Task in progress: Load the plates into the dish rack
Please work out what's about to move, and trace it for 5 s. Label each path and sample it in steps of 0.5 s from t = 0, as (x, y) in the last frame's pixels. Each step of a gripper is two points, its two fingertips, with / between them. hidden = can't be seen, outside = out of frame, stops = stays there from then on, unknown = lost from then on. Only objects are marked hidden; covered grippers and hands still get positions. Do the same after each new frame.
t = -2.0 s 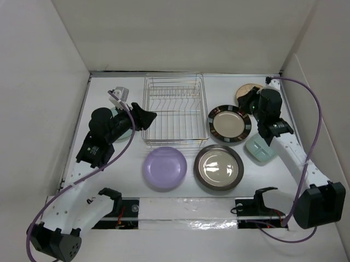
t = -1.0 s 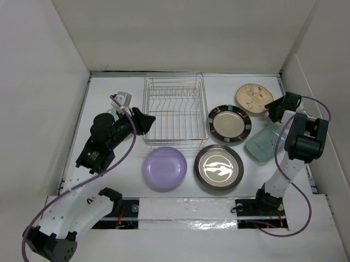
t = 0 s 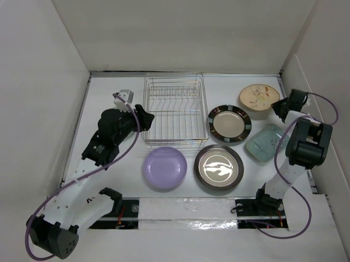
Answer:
beige floral plate: (260, 97) (231, 77) (211, 70) (203, 82) (200, 84) (196, 88) (196, 90) (199, 90) stops
robot's left gripper: (144, 114)/(153, 115) (143, 118)/(147, 118) (137, 123)/(142, 122) (138, 123)/(145, 122) (140, 121)/(148, 120) (141, 122)/(148, 121) (141, 125)/(148, 125) (146, 125)/(152, 124) (145, 121)/(153, 120) (143, 115)/(151, 114) (142, 114)/(151, 114)
robot's right gripper: (272, 104)/(272, 104) (251, 73)/(251, 73) (227, 62)/(227, 62) (214, 71)/(214, 71) (209, 74)/(209, 74) (204, 79)/(207, 78) (201, 74)/(215, 75) (242, 108)/(242, 108) (250, 123)/(257, 129) (247, 122)/(253, 128) (246, 123)/(248, 125)

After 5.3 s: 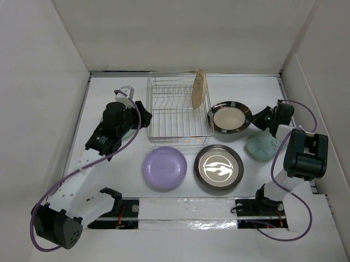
plate with dark striped rim: (229, 117) (242, 110) (222, 80) (203, 71) (198, 80) (194, 86) (191, 88) stops
mint rectangular plate: (268, 144) (268, 144) (268, 144) (268, 144) (268, 144) (268, 144) (268, 144) (268, 144) (268, 144) (266, 141) (262, 121)
robot's left gripper: (142, 115)/(151, 114) (142, 115)/(151, 114) (139, 115)/(151, 114) (143, 124)/(150, 123) (149, 128)/(156, 128) (151, 128)/(161, 128) (150, 126)/(162, 126) (137, 118)/(153, 116) (139, 114)/(153, 114) (143, 115)/(157, 117) (143, 116)/(157, 117)
robot's right gripper: (249, 119)/(249, 119) (266, 114)/(266, 114) (246, 69)/(246, 69) (211, 59)/(211, 59) (209, 64)/(209, 64) (198, 72)/(198, 72) (196, 79)/(196, 79) (187, 72)/(205, 71) (288, 129)/(289, 130) (271, 144)/(276, 156) (270, 143)/(270, 143)

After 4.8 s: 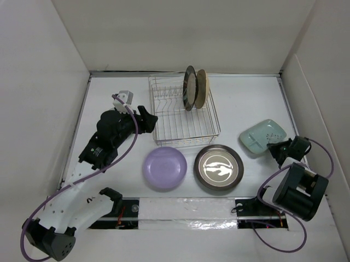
mint rectangular plate: (263, 136) (260, 99) (217, 76) (178, 79) (182, 87) (178, 90) stops
robot's left gripper: (143, 115)/(157, 117) (142, 116)/(157, 117) (142, 116)/(156, 116) (142, 116)/(156, 116) (142, 116)/(156, 116) (143, 116)/(157, 117) (144, 117)/(158, 118) (145, 119)/(159, 119) (144, 120)/(157, 120) (151, 121)/(153, 121) (152, 120)/(157, 120)
robot's right gripper: (269, 145)/(269, 145) (268, 106)/(268, 106) (210, 41)/(210, 41) (190, 74)/(190, 74) (192, 77)/(192, 77) (189, 82)/(189, 82) (189, 85)/(189, 85) (183, 87)/(185, 86) (171, 81)/(182, 80) (225, 129)/(226, 129) (231, 155)/(244, 166)

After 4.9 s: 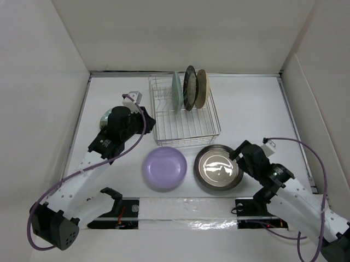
cream plate with metallic rim: (219, 168) (219, 168) (217, 167) (208, 162) (214, 160) (212, 154) (192, 137) (182, 76) (170, 71) (174, 76) (173, 82)
robot's left gripper: (152, 120)/(155, 120) (164, 126)/(166, 126) (166, 127)/(169, 128) (165, 126)/(168, 127) (163, 125)/(167, 127) (159, 123)/(164, 124) (150, 119)/(153, 119) (148, 122)/(155, 122) (151, 130)/(157, 130) (157, 133)/(163, 133) (159, 130)/(166, 130)
robot's right gripper: (231, 154)/(243, 164) (235, 154)/(249, 164) (228, 160)/(239, 166) (226, 162)/(230, 163) (231, 157)/(231, 157) (232, 148)/(232, 148) (213, 127)/(213, 127) (199, 66)/(199, 66) (183, 56)/(183, 56) (183, 57)/(183, 57) (182, 61)/(182, 61)

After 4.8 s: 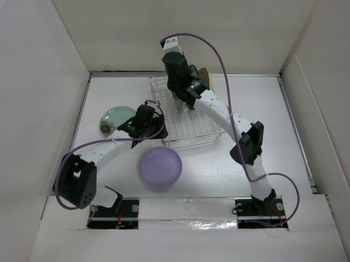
cream plate with metallic rim: (174, 80) (171, 87) (170, 91) stops
purple plate: (160, 167) (160, 167) (160, 168) (160, 168) (160, 168) (160, 168) (160, 168) (156, 183) (163, 99) (165, 76) (185, 72)
robot's left gripper: (161, 133)/(168, 133) (142, 109)/(150, 108) (140, 109)/(148, 108) (141, 109)/(149, 108) (143, 109)/(147, 109) (144, 109)/(148, 109) (145, 111)/(149, 110) (140, 110)/(144, 110) (124, 105)/(130, 104) (138, 105)/(146, 105) (155, 98)/(164, 99)
robot's right gripper: (182, 59)/(183, 59) (177, 69)/(177, 69) (175, 79)/(175, 79) (168, 77)/(187, 75) (190, 147)/(190, 146) (182, 172)/(191, 172) (176, 172)/(181, 172) (177, 176)/(177, 176) (184, 95)/(184, 95) (185, 69)/(185, 69) (213, 60)/(213, 60)

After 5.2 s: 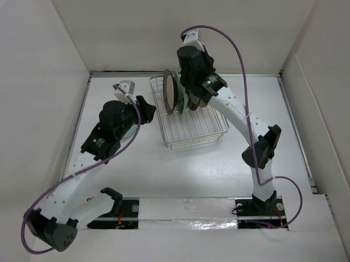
purple plate: (197, 70) (188, 80) (189, 84) (188, 90) stops
round green flower plate: (119, 123) (119, 123) (119, 123) (119, 123) (119, 123) (119, 123) (119, 123) (119, 123) (120, 121) (121, 116) (112, 115)
robot's left gripper: (146, 106)/(155, 106) (145, 115)/(154, 116) (146, 117)/(155, 118) (147, 117)/(156, 118) (145, 116)/(153, 117) (132, 125)/(138, 124) (101, 130)/(109, 124) (104, 136)/(110, 128) (104, 133)/(107, 126) (107, 128)/(108, 126) (95, 121)/(97, 119)
robot's right gripper: (212, 58)/(212, 58) (193, 68)/(193, 68) (194, 74)/(194, 74) (191, 81)/(194, 80) (190, 67)/(204, 65) (209, 100)/(209, 100) (213, 115)/(215, 114) (213, 117)/(217, 116) (212, 117)/(216, 116) (215, 116)/(218, 116) (210, 118)/(215, 116)

